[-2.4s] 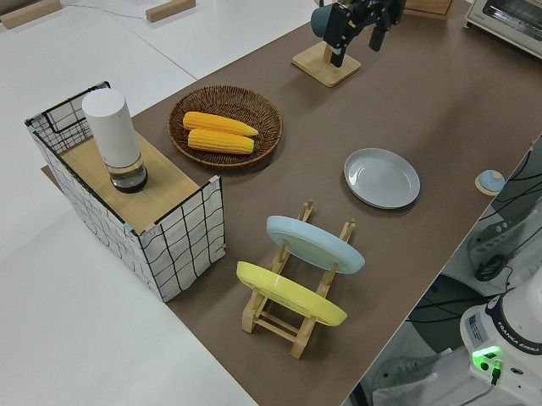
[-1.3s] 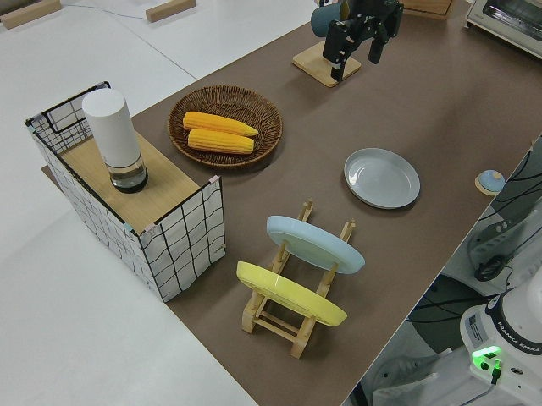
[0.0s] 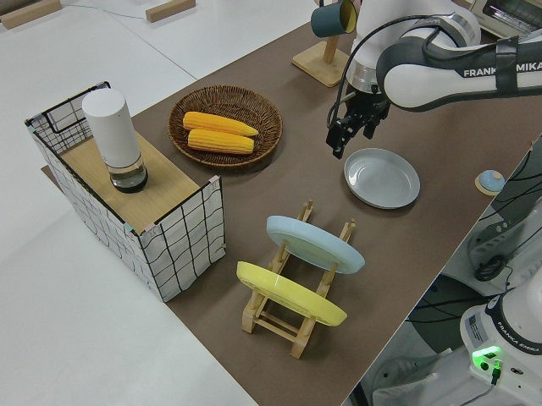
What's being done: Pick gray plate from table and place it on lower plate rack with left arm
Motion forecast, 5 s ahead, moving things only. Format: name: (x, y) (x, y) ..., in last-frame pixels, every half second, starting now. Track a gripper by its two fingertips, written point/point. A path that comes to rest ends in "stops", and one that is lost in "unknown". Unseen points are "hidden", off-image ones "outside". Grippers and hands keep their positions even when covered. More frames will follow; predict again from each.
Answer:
gray plate: (382, 178) (382, 178) (382, 178) (383, 178) (384, 178) (382, 177) (380, 169) (377, 156) (373, 147) (364, 143) (356, 140)
black robot gripper: (337, 157)/(368, 138) (344, 184)/(372, 164) (349, 192)/(371, 175) (353, 195)/(368, 183) (357, 198)/(365, 190) (358, 195)/(364, 190) (357, 185)/(362, 180) (355, 169)/(360, 164) (350, 156)/(355, 151) (342, 148)/(347, 142) (335, 139)/(339, 134)

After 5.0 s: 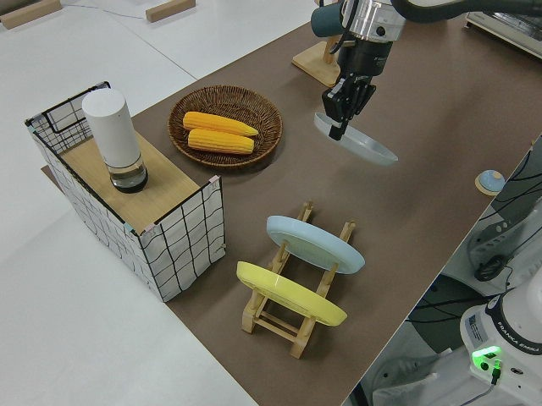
gray plate: (356, 140) (344, 156) (335, 167) (328, 176) (328, 186) (331, 196) (333, 204) stops
black robot gripper: (335, 139)/(339, 134) (327, 145)/(331, 141) (325, 152)/(329, 148) (324, 158)/(328, 155) (329, 169)/(332, 165) (334, 177)/(337, 172) (335, 180)/(341, 172) (338, 175)/(347, 163) (341, 164)/(354, 149) (343, 141)/(360, 130) (341, 115)/(365, 104)

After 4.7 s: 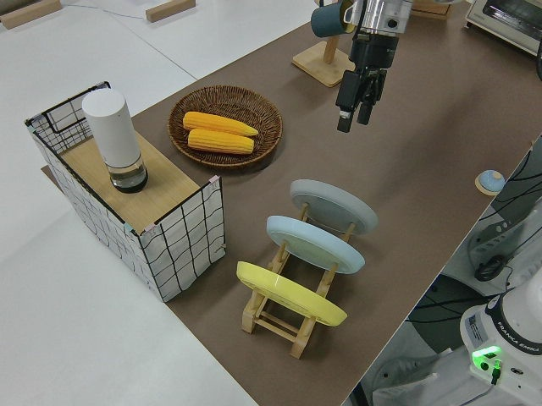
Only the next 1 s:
black robot gripper: (343, 131)/(362, 124) (340, 107)/(366, 95) (337, 84)/(370, 66)

